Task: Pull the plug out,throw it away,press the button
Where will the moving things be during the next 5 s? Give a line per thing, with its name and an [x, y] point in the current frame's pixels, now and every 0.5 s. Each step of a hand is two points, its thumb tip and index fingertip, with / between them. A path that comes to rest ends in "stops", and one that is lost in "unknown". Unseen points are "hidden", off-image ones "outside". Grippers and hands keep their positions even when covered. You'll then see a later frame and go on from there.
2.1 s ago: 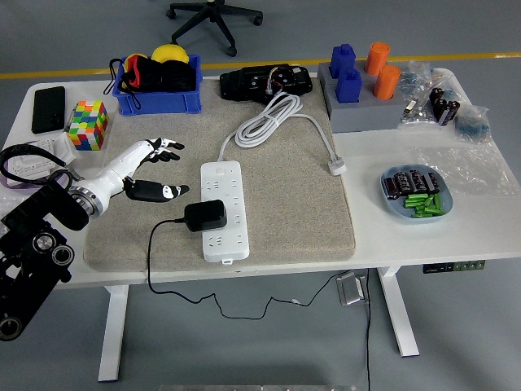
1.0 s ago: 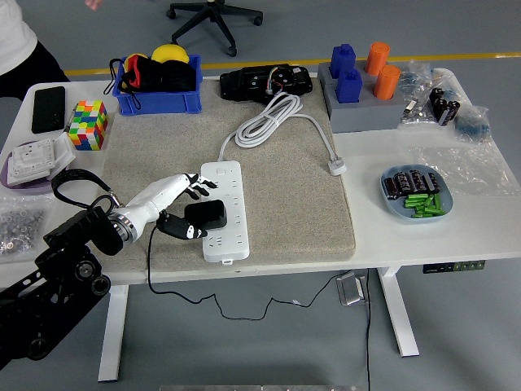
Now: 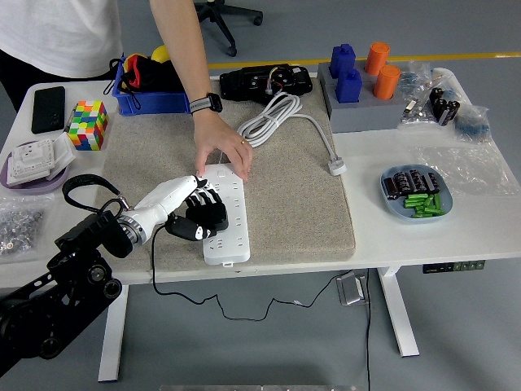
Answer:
black power adapter plug: [207, 218] [208, 199] [160, 183] [162, 190] [155, 194] [153, 194] [153, 194] [153, 194] hidden hidden hidden
white and black robot hand: [215, 233]/[221, 203] [217, 215]/[221, 183] [171, 197]/[169, 168] [173, 203]/[173, 175] [170, 198]/[169, 160] [186, 178]/[186, 138] [213, 161]/[219, 137] [221, 162]/[235, 164] [222, 167]/[234, 171] [215, 170]/[227, 173] [215, 168]/[227, 171]
human hand: [199, 175]/[244, 180] [199, 173]/[245, 180] [198, 175]/[245, 179] [198, 173]/[245, 180] [202, 166]/[245, 180] [209, 163]/[246, 178] [216, 160]/[247, 173] [216, 160]/[247, 173] [216, 160]/[246, 172] [217, 159]/[243, 168] [217, 159]/[242, 168]

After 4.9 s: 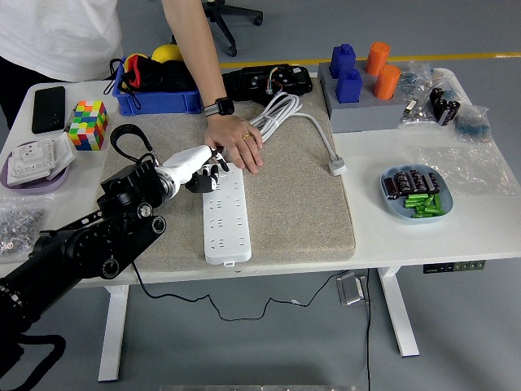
white and black robot hand: [216, 167]/[228, 170] [211, 170]/[224, 173] [222, 147]/[235, 147] [171, 126]/[180, 114] [125, 142]/[105, 102] [97, 132]/[70, 97] [87, 133]/[51, 94] [85, 134]/[49, 95] [85, 134]/[49, 94] [81, 131]/[47, 92] [80, 130]/[47, 90]
human hand: [217, 159]/[243, 168] [217, 158]/[242, 168] [217, 159]/[242, 168] [202, 126]/[228, 134] outside outside outside outside outside outside outside

